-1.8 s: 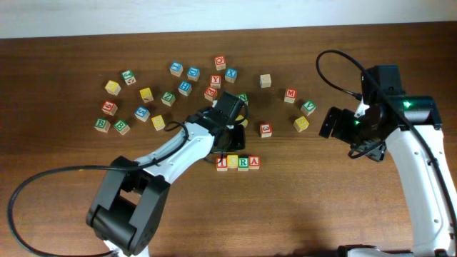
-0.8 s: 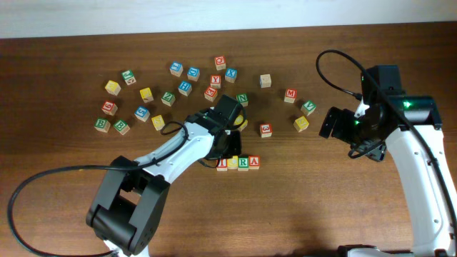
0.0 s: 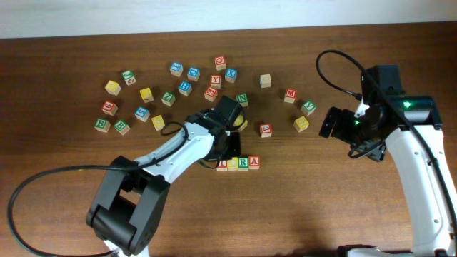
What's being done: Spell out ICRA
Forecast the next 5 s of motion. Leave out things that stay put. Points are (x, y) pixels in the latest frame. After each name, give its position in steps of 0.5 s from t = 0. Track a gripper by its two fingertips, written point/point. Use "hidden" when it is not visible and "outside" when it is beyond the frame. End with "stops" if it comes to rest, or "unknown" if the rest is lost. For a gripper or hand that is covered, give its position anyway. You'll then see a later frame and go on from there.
robot's left gripper: (230, 154)/(230, 154) (198, 134)/(198, 134) (208, 170)/(208, 170) (182, 169)/(182, 169) (155, 161)/(182, 150) (156, 160)/(181, 150) (168, 157)/(173, 155) (168, 160)/(173, 157) (168, 160)/(173, 157) (170, 160)/(172, 158) (200, 164)/(200, 164)
robot's right gripper: (323, 132)/(358, 148) (323, 132)/(358, 148) (323, 132)/(358, 148) (323, 132)/(358, 148) (323, 122)/(357, 138) (299, 136)/(316, 142) (255, 145)/(255, 145) (250, 153)/(250, 153) (248, 154)/(249, 154) (249, 145)/(249, 145) (282, 164)/(282, 164)

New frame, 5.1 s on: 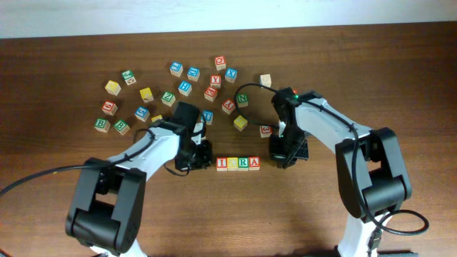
robot's left gripper: (207, 165)/(207, 165) (211, 167)/(211, 167) (209, 168)/(209, 168) (206, 171)/(206, 171) (210, 171)/(210, 171) (183, 165)/(183, 165) (154, 159)/(154, 159) (127, 172)/(165, 161) stops
robot's right gripper: (279, 167)/(280, 167) (257, 166)/(258, 166) (257, 166)/(257, 166) (256, 166)/(256, 166) (256, 166)/(256, 166) (284, 157)/(284, 157) (330, 176)/(346, 178) (328, 206)/(369, 206) (328, 206)/(369, 206) (330, 191)/(371, 185) (307, 172)/(342, 163)

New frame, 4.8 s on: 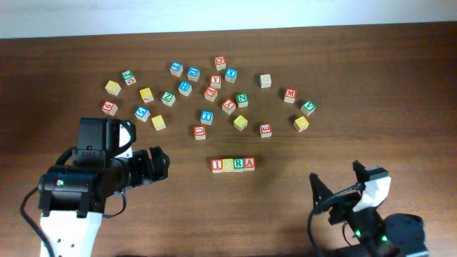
robot's left gripper: (127, 172)/(165, 161) (127, 172)/(165, 162) (127, 172)/(165, 162) (127, 172)/(165, 162) (127, 172)/(165, 162) (127, 172)/(165, 162) (127, 172)/(165, 162) (134, 148)/(172, 151) (131, 160)/(169, 167) (118, 160)/(157, 161) (112, 164)/(150, 161)
robot's right gripper: (312, 173)/(348, 165) (301, 165)/(335, 154) (305, 160)/(339, 152) (309, 158)/(344, 152) (316, 156)/(352, 152) (318, 156)/(355, 152) stops

